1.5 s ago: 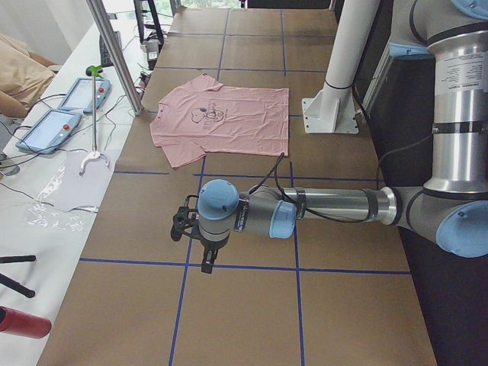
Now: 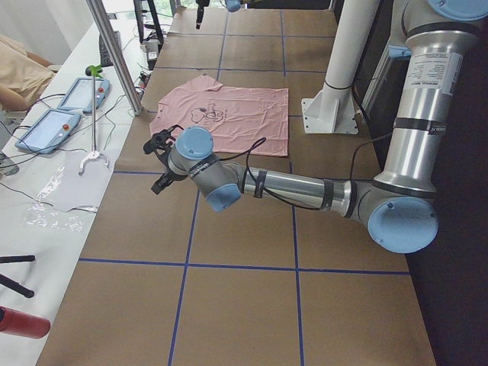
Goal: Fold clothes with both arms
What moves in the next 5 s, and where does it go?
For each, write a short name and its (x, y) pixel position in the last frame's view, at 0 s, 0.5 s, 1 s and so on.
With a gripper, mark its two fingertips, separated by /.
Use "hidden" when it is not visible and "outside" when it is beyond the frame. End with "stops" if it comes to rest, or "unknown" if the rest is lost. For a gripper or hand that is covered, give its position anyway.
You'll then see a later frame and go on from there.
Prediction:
robot's right gripper: (198, 30)/(198, 25) (197, 58)/(199, 52) (200, 73)/(201, 67) (202, 77)/(203, 71) (203, 77)/(204, 72) (202, 77)/(203, 73) (200, 75)/(200, 75) (195, 80)/(195, 80) (194, 88)/(195, 87) (193, 91)/(194, 88) (189, 84)/(191, 75)

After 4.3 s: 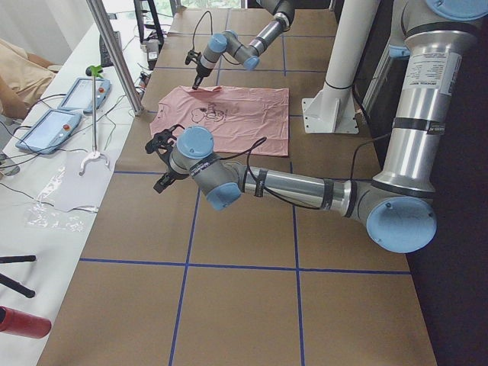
robot's left gripper: (162, 187)/(181, 170) (163, 187)/(181, 170) (168, 172)/(180, 155) (173, 165)/(178, 152) (174, 167)/(177, 157) (173, 172)/(176, 162) (174, 169)/(176, 163) (175, 159)/(176, 158) (181, 137)/(181, 137) (185, 130)/(185, 129) (191, 124)/(192, 115)
robot's right gripper: (194, 89)/(194, 89) (191, 91)/(193, 85) (190, 68)/(190, 59) (197, 48)/(195, 41) (198, 48)/(196, 40) (198, 48)/(196, 40) (198, 47)/(196, 40) (198, 47)/(196, 40) (198, 48)/(196, 40) (199, 48)/(197, 40) (201, 52)/(200, 45)

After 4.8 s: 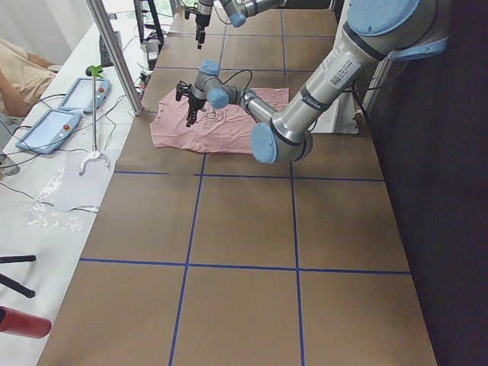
robot's left gripper: (188, 127)/(188, 123) (202, 120)/(204, 106) (232, 122)/(234, 107) (262, 136)/(262, 121) (278, 153)/(277, 141) (282, 157)/(281, 147) (283, 156)/(282, 149) (284, 156)/(283, 149) (285, 154)/(285, 153) stops
robot's right gripper: (199, 49)/(197, 42) (210, 63)/(210, 56) (245, 76)/(247, 69) (272, 87)/(274, 80) (276, 88)/(277, 81) (276, 88)/(277, 81) (276, 88)/(277, 81) (276, 88)/(277, 81) (276, 88)/(277, 81) (278, 90)/(280, 83) (282, 90)/(283, 85)

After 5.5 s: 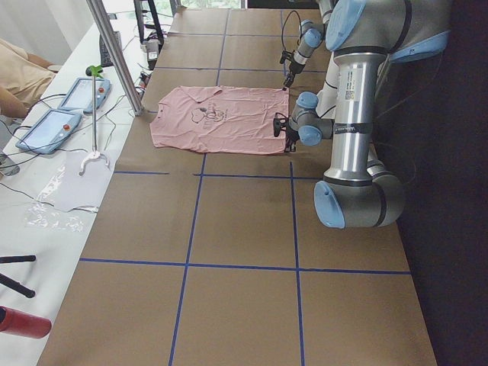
pink printed T-shirt: (220, 120) (220, 120) (220, 120) (220, 119) (235, 116) (241, 118) (236, 121) (229, 123) (226, 124) stops
robot's left gripper: (286, 152)/(286, 151) (286, 152)/(286, 151) (286, 152)/(286, 151) (286, 148)/(286, 147) (302, 114)/(302, 114) (301, 97)/(301, 97) (257, 108)/(257, 108) (221, 124)/(221, 124) (201, 146)/(201, 146) (198, 156)/(198, 156) (198, 156)/(198, 156)
robot's right gripper: (284, 90)/(285, 85) (285, 91)/(286, 87) (286, 90)/(286, 89) (285, 88)/(285, 88) (289, 62)/(289, 62) (291, 46)/(291, 46) (254, 53)/(254, 53) (222, 68)/(222, 68) (208, 83)/(208, 83) (205, 85)/(205, 85) (203, 84)/(203, 84)

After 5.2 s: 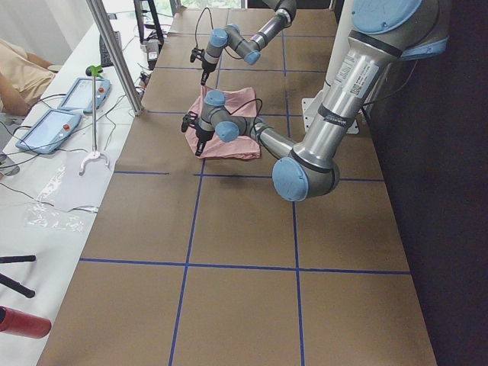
pink printed T-shirt: (224, 125) (224, 125) (224, 125) (224, 125) (224, 125) (224, 125) (224, 125) (224, 127) (219, 132) (208, 138) (201, 144)
robot's left gripper: (198, 156)/(198, 155) (198, 156)/(198, 155) (199, 155)/(203, 145) (222, 155)/(225, 140) (250, 155)/(250, 143) (256, 156)/(256, 147) (256, 156)/(256, 151) (256, 157)/(256, 157) (235, 167)/(235, 167) (185, 173)/(185, 172) (158, 184)/(158, 184)
robot's right gripper: (203, 85)/(203, 84) (203, 85)/(203, 85) (202, 87)/(203, 80) (207, 77)/(207, 67) stops

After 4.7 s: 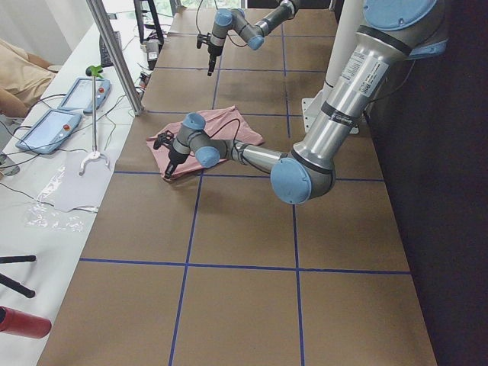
pink printed T-shirt: (204, 140) (198, 147) (197, 147) (197, 147) (197, 147) (198, 147) (198, 147) (199, 146) (207, 140) (216, 131) (223, 126)
robot's left gripper: (169, 177)/(169, 177) (156, 185)/(157, 185) (153, 186)/(162, 175) (153, 183)/(164, 169) stops
robot's right gripper: (209, 76)/(210, 66) (209, 77)/(210, 68) (201, 95)/(205, 88) (201, 112)/(205, 106) (205, 117)/(208, 111) (207, 118)/(210, 113) (208, 119)/(210, 115) (209, 118)/(210, 116) (209, 115)/(209, 115) (225, 107)/(225, 107) (250, 97)/(250, 97)

